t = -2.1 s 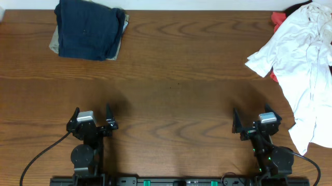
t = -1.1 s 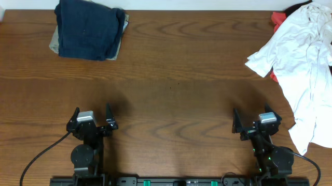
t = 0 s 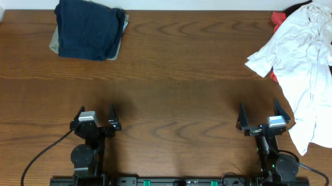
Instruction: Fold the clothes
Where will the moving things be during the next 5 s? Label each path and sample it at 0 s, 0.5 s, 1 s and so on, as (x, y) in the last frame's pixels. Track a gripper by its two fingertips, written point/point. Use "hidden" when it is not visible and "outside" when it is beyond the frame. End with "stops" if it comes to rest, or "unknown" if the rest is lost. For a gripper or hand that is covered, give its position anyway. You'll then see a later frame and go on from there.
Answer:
white shirt: (306, 70) (306, 70) (306, 70) (306, 70) (306, 70) (306, 70) (305, 70) (270, 84) (233, 99) (213, 106) (213, 106)
left gripper: (83, 106)/(113, 104) (86, 93)/(106, 101) (90, 79)/(100, 99) (93, 65)/(93, 96) (95, 66)/(95, 96) (98, 66)/(98, 96) (95, 62)/(95, 92) (81, 58)/(83, 88) (72, 57)/(77, 87) (89, 59)/(91, 87) (177, 67)/(165, 86)
right gripper: (241, 103)/(275, 98) (244, 82)/(268, 89) (247, 60)/(260, 80) (250, 39)/(253, 70) (256, 45)/(255, 70) (261, 52)/(257, 70) (256, 57)/(254, 64) (202, 67)/(203, 71) (186, 61)/(192, 74) (220, 44)/(227, 70) (270, 39)/(267, 66)

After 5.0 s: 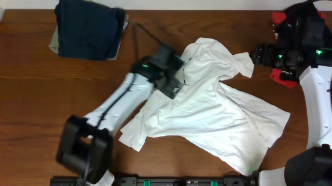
left gripper: (177, 67)/(165, 86) (185, 69)/(173, 86) (193, 70)/(180, 87) (197, 72)/(185, 87) (198, 75)/(186, 87) (198, 75)/(186, 87) (198, 76)/(186, 87) (197, 76)/(186, 87) (196, 77)/(187, 85) (194, 78)/(189, 83) (193, 78)/(188, 83)

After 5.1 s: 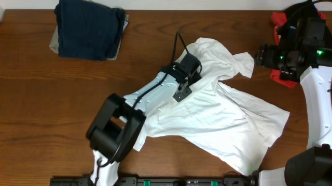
white shirt: (213, 106) (213, 106) (213, 106) (213, 106) (213, 106) (212, 106) (206, 106) (192, 106) (181, 107) stops
left gripper: (193, 78)/(188, 83) (195, 75)/(186, 85) (196, 74)/(184, 86) (194, 76)/(184, 87) (190, 77)/(182, 85) (179, 77)/(176, 80) (139, 67)/(136, 70) (105, 76)/(104, 80) (91, 82)/(91, 89) (95, 73)/(94, 87) (118, 52)/(114, 75)
right gripper: (274, 39)/(271, 66) (274, 39)/(271, 66) (274, 39)/(271, 66) (274, 39)/(271, 66) (274, 39)/(271, 66) (274, 39)/(271, 66) (272, 40)/(269, 67) (266, 43)/(263, 70) (263, 46)/(260, 73) stops

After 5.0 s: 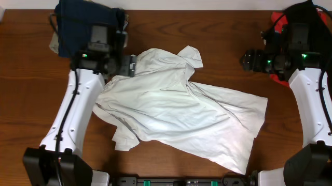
white shirt: (181, 107) (181, 107) (181, 107) (181, 107) (181, 107) (181, 103) (178, 94) (174, 90) stops
left gripper: (118, 52)/(114, 75) (161, 50)/(153, 70) (194, 48)/(181, 65) (201, 43)/(188, 58) (200, 47)/(191, 56) (190, 38)/(187, 42) (170, 16)/(167, 24) (132, 14)/(129, 33) (87, 23)/(88, 48) (77, 29)/(79, 53) (78, 32)/(80, 56)
right gripper: (261, 44)/(258, 71) (266, 44)/(260, 71) (266, 44)/(261, 71) (266, 44)/(261, 71) (267, 44)/(261, 71) (267, 44)/(262, 71) (265, 44)/(261, 71) (256, 51)/(253, 75) (246, 61)/(244, 81) (243, 64)/(242, 80) (244, 62)/(243, 73)

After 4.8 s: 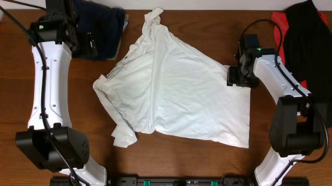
white shirt: (174, 90) (176, 87) (178, 85) (181, 83) (183, 84) (183, 84) (184, 84) (191, 83) (200, 83) stops
left gripper: (78, 32)/(80, 56) (78, 32)/(80, 56) (78, 32)/(80, 56) (78, 32)/(80, 56) (77, 34)/(80, 58) (72, 40)/(75, 67) (74, 40)/(77, 67) (77, 40)/(82, 66) (94, 48)/(96, 74) (122, 76)/(120, 102) (148, 119)/(144, 139)
right gripper: (241, 66)/(240, 79) (250, 56)/(249, 66) (259, 46)/(258, 53) (271, 33)/(270, 37) (268, 36)/(266, 43) (275, 37)/(270, 54) (256, 72)/(252, 82) (256, 92)/(253, 97) (278, 80)/(273, 91) (288, 64)/(277, 84) (286, 62)/(275, 84)

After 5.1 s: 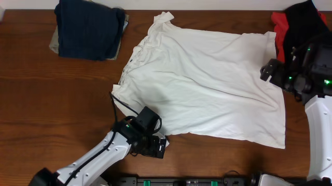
white shirt: (200, 83) (200, 83) (201, 82) (206, 77) (206, 77) (207, 77) (206, 72) (204, 65) (202, 68) stops
left gripper: (154, 128)/(148, 147) (158, 127)/(154, 142) (147, 124)/(146, 128) (140, 104)/(140, 108) (139, 103)/(139, 107) (139, 103)/(139, 107) (137, 95)/(137, 99) (133, 86)/(132, 90) (136, 85)/(135, 89) (146, 74)/(145, 78) (149, 70)/(149, 74)
right gripper: (285, 62)/(275, 84) (283, 64)/(273, 86) (280, 86)/(269, 106) (277, 113)/(265, 129) (275, 123)/(265, 136) (273, 128)/(269, 133) (280, 116)/(277, 120) (288, 99)/(284, 104) (285, 96)/(282, 100) (278, 80)/(275, 84) (270, 73)/(268, 77)

